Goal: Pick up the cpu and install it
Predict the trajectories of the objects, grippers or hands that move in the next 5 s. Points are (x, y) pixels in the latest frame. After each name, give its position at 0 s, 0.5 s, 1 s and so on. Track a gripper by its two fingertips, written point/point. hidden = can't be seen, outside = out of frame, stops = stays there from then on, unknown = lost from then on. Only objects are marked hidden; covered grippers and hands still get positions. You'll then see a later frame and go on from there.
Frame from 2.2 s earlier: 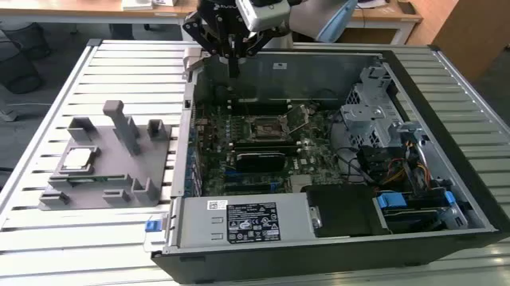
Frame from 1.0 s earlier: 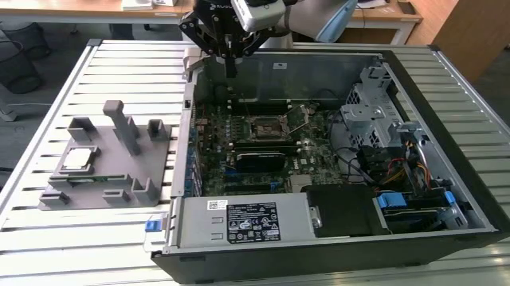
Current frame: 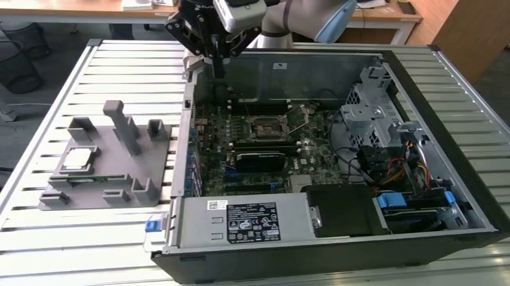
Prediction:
gripper: (221, 80)/(220, 80) (216, 80)/(216, 80) (213, 81)/(213, 81) (211, 81)/(210, 81) (208, 81)/(208, 81) (206, 82)/(206, 82) (204, 82)/(203, 82) (201, 83)/(201, 83) (198, 83)/(198, 83) (195, 84)/(194, 84) (191, 84)/(191, 84)

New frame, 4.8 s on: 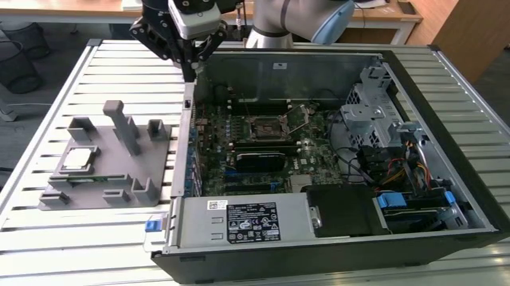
gripper: (193, 84)/(192, 84) (189, 84)/(188, 84) (185, 85)/(185, 85) (182, 85)/(182, 85) (180, 86)/(179, 86) (177, 87)/(177, 87) (175, 87)/(174, 87) (172, 88)/(172, 88) (169, 88)/(169, 88) (167, 89)/(166, 89) (164, 89)/(164, 89)

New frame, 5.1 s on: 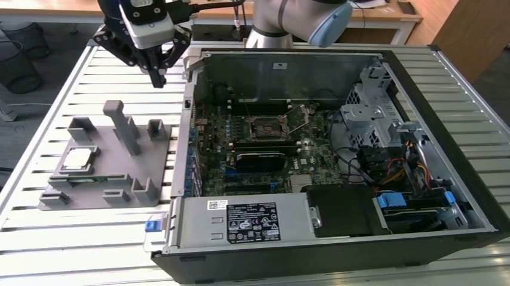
gripper: (163, 90)/(163, 90) (160, 90)/(160, 90) (154, 91)/(154, 91) (148, 91)/(147, 91) (141, 92)/(141, 92) (137, 92)/(137, 92) (133, 93)/(133, 93) (129, 94)/(129, 94) (125, 94)/(125, 94) (121, 95)/(121, 95) (117, 95)/(117, 95)

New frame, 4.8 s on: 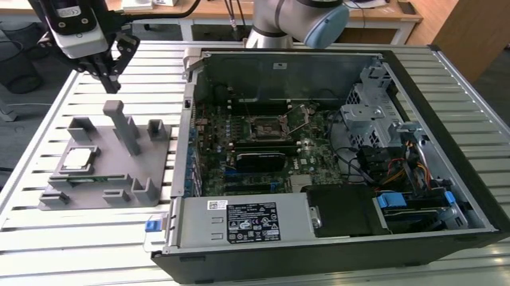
gripper: (119, 95)/(118, 95) (115, 96)/(115, 96) (112, 96)/(111, 96) (108, 97)/(108, 97) (105, 97)/(104, 97) (100, 98)/(100, 98) (95, 99)/(95, 99) (86, 100)/(86, 100) (75, 102)/(74, 102) (65, 104)/(64, 104) (58, 105)/(57, 105)

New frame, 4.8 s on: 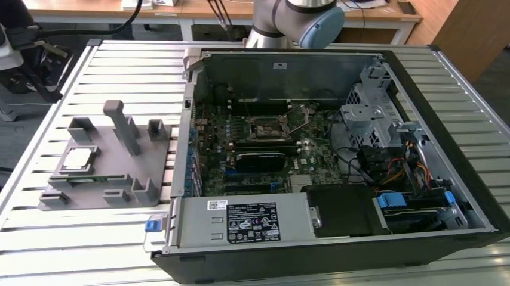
gripper: (61, 105)/(60, 105) (52, 105)/(52, 105) (45, 106)/(45, 106) (44, 108)/(44, 108) (45, 110)/(45, 110) (48, 113)/(47, 113) (58, 118)/(44, 117) (66, 121)/(42, 120) (71, 123)/(39, 122) (71, 127)/(39, 126) (74, 130)/(39, 129)

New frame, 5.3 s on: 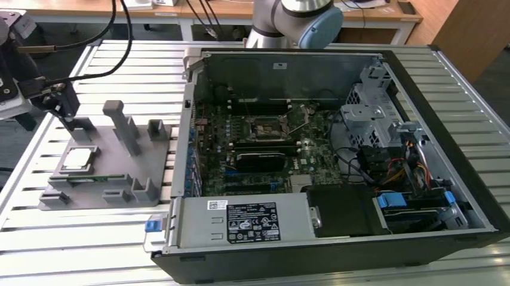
gripper: (75, 132)/(40, 132) (77, 135)/(42, 135) (80, 138)/(45, 138) (82, 141)/(48, 142) (84, 145)/(50, 145) (85, 148)/(52, 148) (87, 151)/(54, 151) (89, 153)/(57, 153) (90, 155)/(58, 155) (92, 157)/(60, 157) (93, 159)/(62, 159)

